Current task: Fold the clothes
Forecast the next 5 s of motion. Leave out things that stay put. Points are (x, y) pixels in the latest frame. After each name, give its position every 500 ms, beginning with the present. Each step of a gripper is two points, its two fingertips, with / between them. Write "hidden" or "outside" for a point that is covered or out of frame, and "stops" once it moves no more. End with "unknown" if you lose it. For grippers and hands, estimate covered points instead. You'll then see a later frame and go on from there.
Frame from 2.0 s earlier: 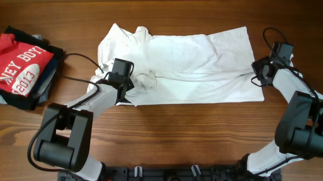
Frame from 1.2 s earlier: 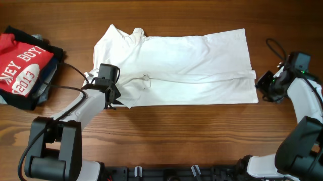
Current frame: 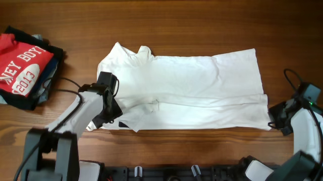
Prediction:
white T-shirt with black print: (178, 90) (178, 90) (178, 90) (178, 90) (178, 90) (178, 90) (178, 90) (178, 93) (178, 98) (178, 103) (178, 106)
robot's left gripper: (103, 123)/(115, 117) (101, 66)/(124, 58) (99, 49)/(119, 47) (116, 62)/(120, 62) (110, 52)/(123, 50) (119, 55)/(119, 55) (119, 54)/(120, 54) (120, 54)/(120, 54) (114, 43)/(114, 43) (103, 75)/(103, 75) (101, 89)/(101, 89)
robot's right gripper: (277, 120)/(277, 122) (271, 102)/(277, 111) (270, 102)/(277, 111) (270, 102)/(276, 110) (271, 103)/(275, 109) (268, 102)/(273, 108) (250, 49)/(261, 53) (252, 50)/(253, 50) (267, 57)/(268, 57) (268, 85)/(269, 85) (280, 95)/(280, 95)

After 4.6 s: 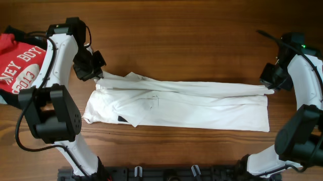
robot's left gripper: (103, 78)/(103, 78) (100, 92)/(100, 92) (100, 107)/(103, 105) (109, 79)/(122, 74) (130, 88)/(141, 82) (134, 83)/(134, 83) (130, 84)/(140, 79) (135, 88)/(139, 86) (137, 87)/(137, 87) (152, 104)/(152, 104) (160, 99)/(166, 98)
robot's right gripper: (271, 87)/(272, 87) (277, 99)/(277, 99) (272, 104)/(275, 106) (254, 101)/(257, 103) stops

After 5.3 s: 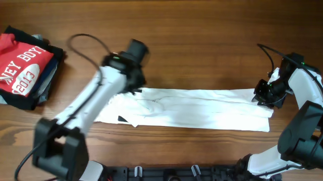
white T-shirt with black print: (178, 108) (178, 108) (178, 108) (177, 108) (175, 108) (175, 108) (175, 108) (175, 107) (183, 107) (174, 107) (166, 108)
robot's left gripper: (129, 86)/(135, 84) (86, 85)/(93, 80) (95, 87)/(103, 82) (82, 92)/(82, 92) (73, 95)/(84, 86) (113, 97)/(126, 92) (118, 101)/(131, 96) (117, 92)/(131, 86) (108, 93)/(124, 86) (101, 94)/(118, 86) (101, 96)/(118, 87)
robot's right gripper: (253, 101)/(258, 104) (253, 101)/(258, 104) (253, 101)/(258, 104) (253, 101)/(258, 104) (253, 100)/(259, 104) (256, 105)/(269, 113) (249, 103)/(257, 109) (248, 104)/(249, 105) (272, 93)/(272, 93) (237, 97)/(237, 97) (203, 96)/(204, 96)

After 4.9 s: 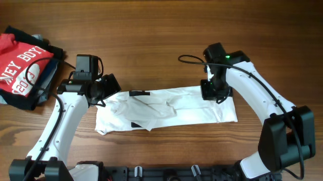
white T-shirt with black print: (166, 108) (164, 108) (164, 108) (164, 108) (164, 108) (164, 108) (162, 101) (165, 92) (167, 90) stops
robot's left gripper: (101, 95)/(118, 86) (101, 96)/(118, 87) (101, 96)/(118, 87) (101, 96)/(118, 87) (99, 104)/(118, 94) (106, 112)/(121, 104) (114, 104)/(123, 99) (115, 89)/(125, 84) (115, 92)/(130, 85) (96, 100)/(116, 89) (108, 96)/(123, 88)
robot's right gripper: (208, 98)/(209, 98) (197, 97)/(200, 97) (198, 98)/(205, 97) (191, 111)/(196, 111) (184, 112)/(188, 112) (200, 112)/(205, 112) (198, 107)/(201, 108) (199, 89)/(202, 89) (207, 90)/(211, 90) (215, 78)/(224, 79) (215, 79)/(224, 80)

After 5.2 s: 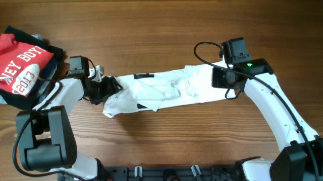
white T-shirt with black print: (168, 90) (169, 90) (161, 90) (136, 91) (138, 89) (148, 89) (152, 89) stops
robot's left gripper: (111, 98)/(123, 91) (115, 98)/(124, 93) (110, 102)/(110, 101) (62, 81)/(62, 81) (132, 74)/(132, 74) (157, 77)/(157, 77) (169, 79)/(180, 79) (109, 73)/(122, 67) (114, 90)/(126, 84) (118, 89)/(133, 82) (126, 88)/(140, 83)
robot's right gripper: (215, 80)/(224, 80) (215, 81)/(224, 81) (217, 81)/(226, 82) (238, 82)/(247, 84) (238, 84)/(247, 86) (238, 85)/(247, 87) (238, 85)/(247, 87) (190, 79)/(198, 77) (155, 90)/(163, 89) (152, 95)/(152, 95) (191, 91)/(191, 91)

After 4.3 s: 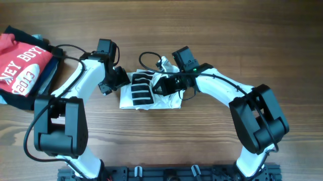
white T-shirt with black print: (152, 88) (153, 88) (154, 88) (156, 89) (163, 90) (166, 93) (165, 93) (165, 93) (168, 93) (174, 92) (180, 92)
robot's left gripper: (113, 91)/(127, 84) (125, 88)/(140, 83) (125, 88)/(140, 83) (125, 88)/(140, 83) (130, 91)/(146, 86) (131, 97)/(146, 93) (131, 97)/(146, 93) (130, 97)/(146, 93) (131, 97)/(146, 93) (135, 117)/(144, 114) (122, 105)/(138, 99)
robot's right gripper: (151, 92)/(151, 92) (186, 93)/(187, 93) (176, 90)/(181, 89) (161, 83)/(165, 83) (183, 84)/(183, 84) (190, 89)/(192, 89) (182, 101)/(186, 101) (178, 103)/(183, 102) (194, 101)/(194, 101) (197, 98)/(198, 98) (209, 80)/(211, 80)

